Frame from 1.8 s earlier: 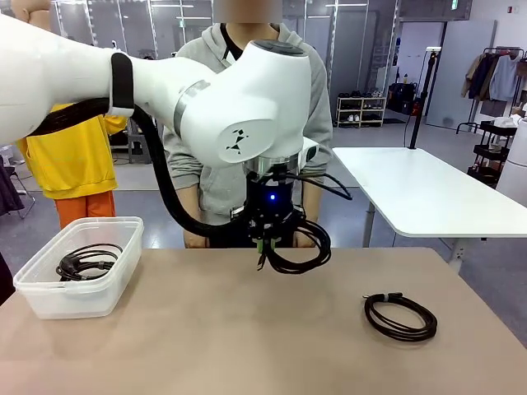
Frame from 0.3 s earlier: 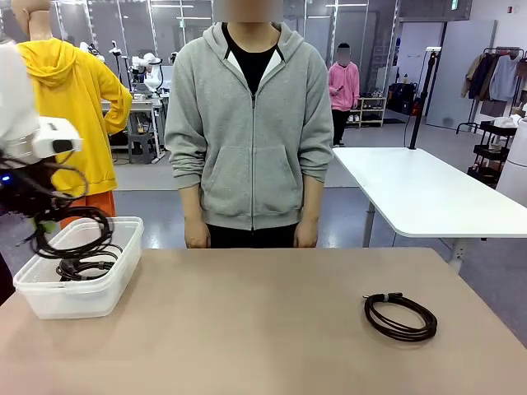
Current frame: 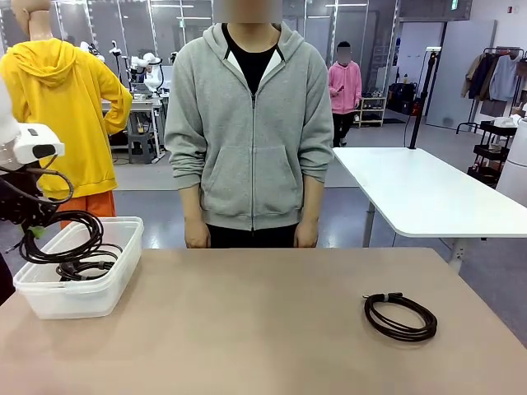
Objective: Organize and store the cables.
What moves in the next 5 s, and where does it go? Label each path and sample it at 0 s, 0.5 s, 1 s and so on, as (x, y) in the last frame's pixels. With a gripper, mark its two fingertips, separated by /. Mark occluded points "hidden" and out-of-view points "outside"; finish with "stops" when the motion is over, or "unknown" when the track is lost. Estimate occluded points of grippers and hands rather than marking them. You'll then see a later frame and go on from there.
coiled black cable: (63, 237) (66, 241) (88, 250) (89, 254) (90, 258) stops
robot's left gripper: (39, 236)/(31, 235) (44, 241)/(36, 240) (66, 251)/(59, 251) (84, 251)/(55, 251) (83, 250)/(50, 251) (84, 250)/(51, 251) (84, 250)/(51, 251) (84, 250)/(51, 251) (81, 213)/(50, 214) (35, 252)/(16, 239) (19, 258)/(5, 237)

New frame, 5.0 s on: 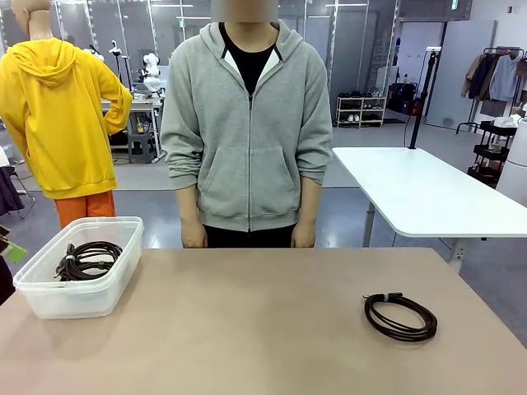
robot's right gripper: outside outside outside (432, 234)/(428, 262) (430, 237)/(425, 265) (423, 242)/(422, 272) (402, 266)/(412, 292) (392, 276)/(400, 300) (385, 291)/(393, 315) (387, 298)/(392, 314) (387, 299)/(390, 310)

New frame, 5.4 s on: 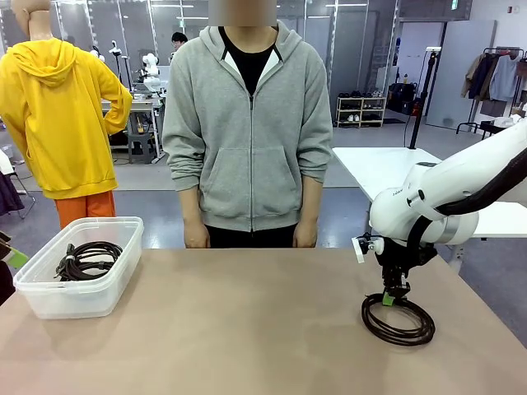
coiled black cable: (399, 319) (401, 292) (402, 281) (402, 281) (321, 285) (256, 302) (254, 320) (255, 334) stops
robot's left gripper: (21, 264)/(6, 245) (21, 264)/(6, 245) (21, 264)/(6, 245) (21, 264)/(6, 245) (21, 264)/(7, 245) (21, 264)/(6, 244) (21, 264)/(6, 245) (21, 264)/(6, 245) (21, 264)/(6, 245) (22, 263)/(7, 243) (76, 249)/(62, 226)
robot's right gripper: (387, 300)/(389, 304) (390, 271)/(391, 275) (391, 254)/(392, 258) (392, 255)/(393, 259) (325, 258)/(326, 262) (254, 276)/(254, 279) (251, 295)/(250, 298) (253, 296)/(252, 309) (254, 288)/(253, 307) (258, 278)/(257, 300) (292, 246)/(288, 267)

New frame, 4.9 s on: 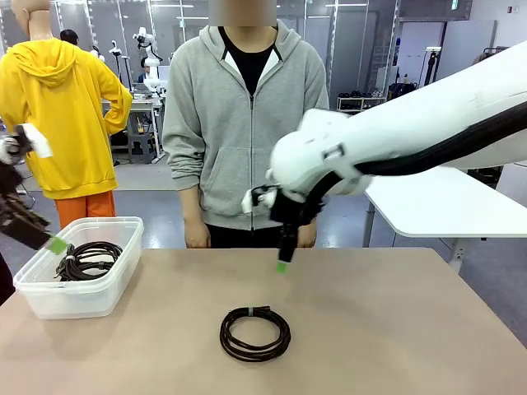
coiled black cable: (255, 334) (255, 334) (255, 334) (255, 334) (255, 334) (255, 334) (255, 334) (255, 334) (255, 334) (256, 332) (254, 320)
robot's left gripper: (61, 249)/(46, 228) (120, 243)/(109, 220) (180, 250)/(173, 224) (230, 270)/(222, 243) (242, 282)/(233, 256) (243, 286)/(235, 260) (253, 307)/(249, 281) (251, 316)/(247, 291) (251, 312)/(251, 309) (252, 313)/(251, 307) (252, 299)/(252, 295)
robot's right gripper: (279, 251)/(275, 272) (363, 235)/(358, 257) (438, 249)/(434, 274) (488, 246)/(489, 272) (493, 247)/(495, 274) stops

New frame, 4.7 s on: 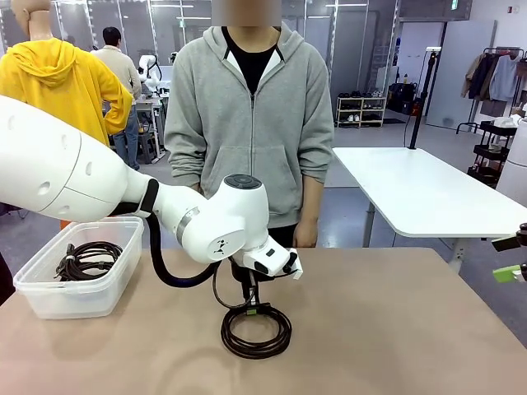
coiled black cable: (256, 331) (252, 313) (249, 299) (229, 289) (143, 244) (84, 238) (75, 245) (82, 254) (85, 262) stops
robot's left gripper: (253, 311)/(252, 306) (250, 283)/(250, 279) (250, 273)/(250, 269) (242, 268)/(243, 264) (151, 220)/(154, 217) (82, 213)/(84, 209) (84, 224)/(86, 220) (86, 238)/(90, 226) (85, 237)/(92, 219) (82, 237)/(92, 211) (82, 237)/(92, 212)

